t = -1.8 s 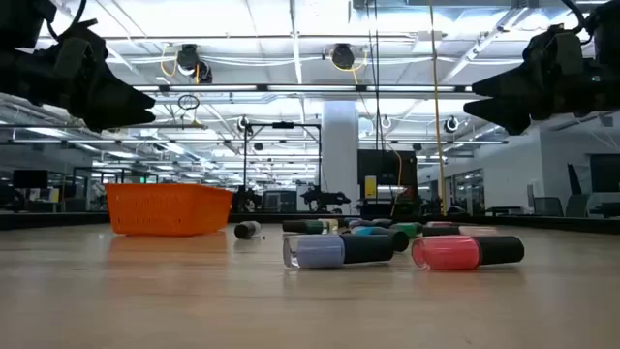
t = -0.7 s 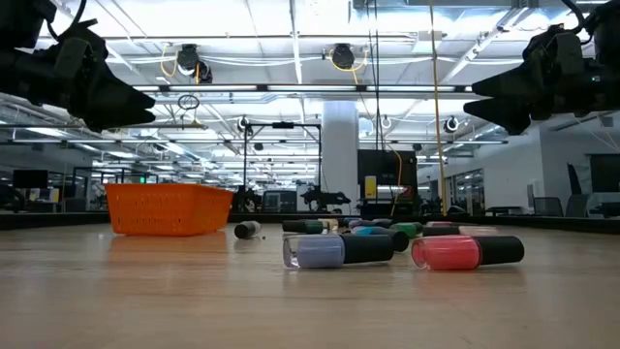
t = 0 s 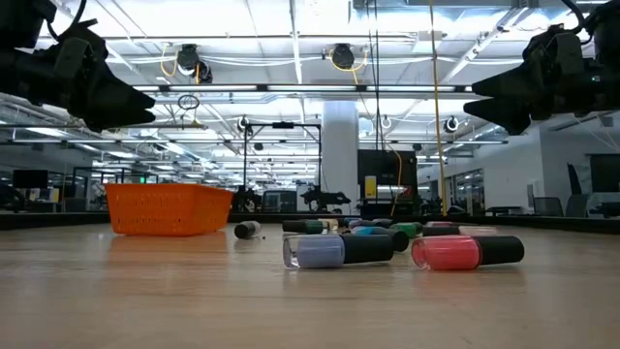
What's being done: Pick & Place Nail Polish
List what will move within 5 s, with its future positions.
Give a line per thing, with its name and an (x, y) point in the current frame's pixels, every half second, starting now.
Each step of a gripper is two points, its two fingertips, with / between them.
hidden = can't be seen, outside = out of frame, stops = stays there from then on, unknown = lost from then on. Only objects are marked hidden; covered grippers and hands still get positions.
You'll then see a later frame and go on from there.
dark red nail polish bottle: (447, 227) (447, 227) (447, 227) (447, 227) (447, 227) (447, 227) (447, 227) (447, 227) (447, 227) (444, 217) (441, 199)
robot's right gripper: (473, 108)/(466, 122) (473, 108)/(466, 122) (473, 108)/(466, 122) (473, 108)/(466, 122) (473, 101)/(466, 118) (475, 54)/(465, 86) (473, 53)/(466, 82) (449, 107)/(450, 127) (458, 213)/(456, 214) (463, 234)/(462, 230) (465, 234)/(463, 232)

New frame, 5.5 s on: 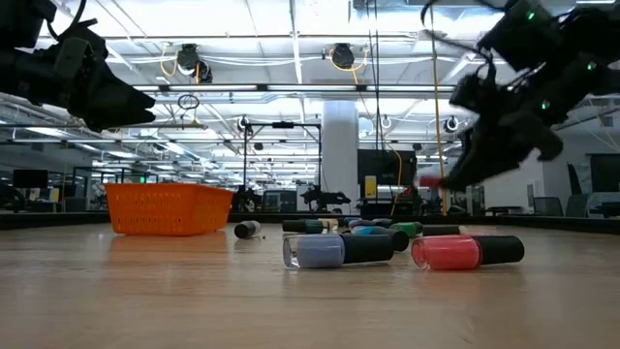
dark red nail polish bottle: (437, 182) (411, 162) (385, 142) (359, 122) (325, 113) (325, 111) (325, 112) (303, 87) (226, 74) (148, 61) hidden
robot's left gripper: (157, 119)/(157, 106) (157, 119)/(157, 106) (163, 90)/(162, 70) (191, 104)/(193, 71) (284, 121)/(297, 94) (335, 122)/(352, 98) (339, 120)/(345, 112) (312, 86)/(314, 83) (239, 93)/(241, 90) (171, 42)/(163, 33) outside
robot's right gripper: (444, 178)/(442, 178) (403, 97)/(402, 96) (391, 123)/(391, 121) (361, 127)/(361, 124) (331, 121)/(331, 118) (331, 118)/(331, 115) (332, 120)/(332, 116) (336, 128)/(342, 121) (364, 96)/(373, 95) (381, 103)/(390, 103) (381, 102)/(389, 103)

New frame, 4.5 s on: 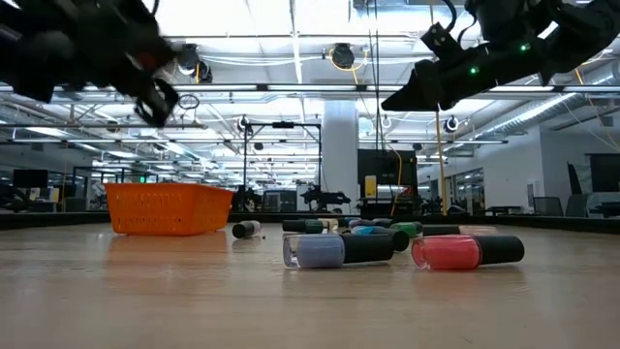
dark red nail polish bottle: (148, 61) hidden hidden hidden hidden hidden (200, 89) (194, 117) (183, 158) hidden hidden
robot's left gripper: (171, 42)/(163, 33) outside outside outside (200, 128)/(202, 122) (195, 136)/(196, 137) (211, 92)/(211, 95) (213, 106)/(215, 100) (182, 169)/(187, 165) (185, 164)/(189, 161) (221, 76)/(222, 72)
robot's right gripper: (381, 103)/(390, 103) (381, 102)/(389, 103) (381, 101)/(389, 102) (381, 101)/(389, 102) (381, 101)/(389, 102) (381, 101)/(389, 102) (381, 101)/(389, 102) (379, 110)/(387, 110) (379, 109)/(387, 109) (376, 98)/(383, 99) (410, 154)/(407, 158)

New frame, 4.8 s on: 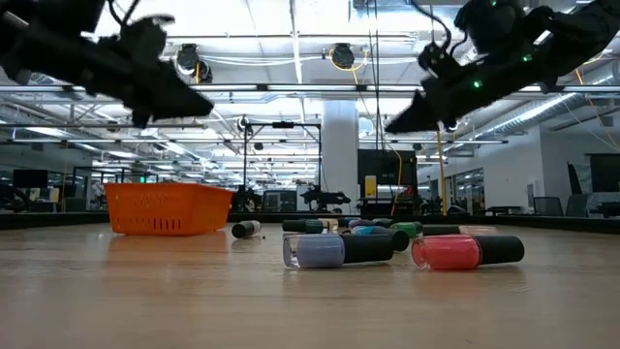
peach nail polish bottle: (459, 234) (459, 234) (459, 234) (459, 234) (457, 234) (436, 201) (406, 156) (389, 147) (380, 143) (374, 130) (370, 117)
robot's left gripper: (214, 109)/(216, 104) (222, 53)/(224, 49) (220, 46)/(223, 42) (221, 51)/(224, 46) (221, 53)/(224, 45) (223, 62)/(225, 55) (227, 84)/(226, 78) (268, 110)/(268, 103) (349, 151)/(361, 126) (358, 136)/(372, 107) (361, 128)/(375, 97)
robot's right gripper: (386, 130)/(391, 131) (448, 156)/(434, 160) (461, 209)/(441, 206) (478, 242)/(459, 234) (477, 245)/(469, 241) (443, 194)/(437, 193) (403, 157)/(400, 156) (391, 150)/(389, 150) (388, 150)/(386, 146) (378, 129)/(376, 124) (377, 127)/(375, 121)

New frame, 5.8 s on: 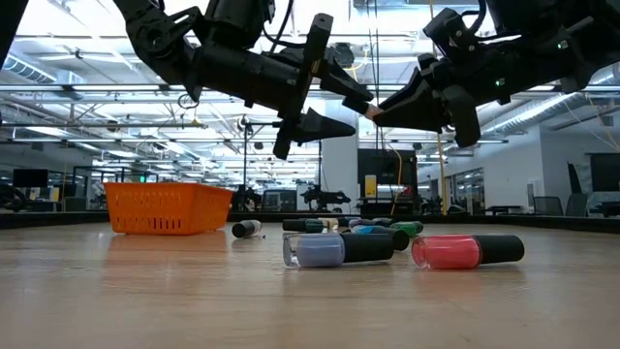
peach nail polish bottle: (368, 111) (369, 111) (349, 106) (300, 94) (250, 81) (216, 75) (210, 77) (209, 82) (201, 101) (183, 134) (180, 142)
robot's left gripper: (358, 131)/(373, 100) (384, 143)/(401, 114) (391, 132)/(402, 111) (376, 118)/(379, 113) (284, 74)/(283, 69) (237, 67)/(235, 61) (237, 68)/(235, 62) (237, 74)/(235, 68) (227, 119)/(227, 114) (209, 141)/(210, 138) outside
robot's right gripper: (374, 119)/(373, 113) (375, 123)/(374, 117) (377, 123)/(376, 117) (384, 138)/(385, 133) (413, 106)/(412, 108) (442, 86)/(441, 93) (442, 88)/(441, 94) stops

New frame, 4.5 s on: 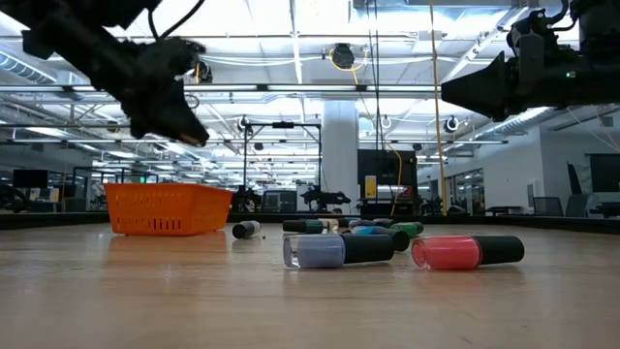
peach nail polish bottle: (183, 134) (180, 142) (177, 150) (176, 174) hidden hidden hidden hidden hidden hidden hidden
robot's left gripper: (209, 141)/(210, 138) outside (199, 149)/(201, 143) (194, 172)/(201, 166) (196, 177)/(208, 168) (205, 167)/(217, 156) (209, 162)/(221, 151) stops
robot's right gripper: (442, 91)/(442, 96) (442, 91)/(442, 97) (442, 91)/(442, 97) (442, 90)/(442, 97) (442, 91)/(442, 98) (440, 160)/(436, 160) (398, 211)/(394, 208) (408, 221)/(400, 221) (426, 236)/(415, 233) (425, 237)/(418, 235) (416, 226)/(413, 225)

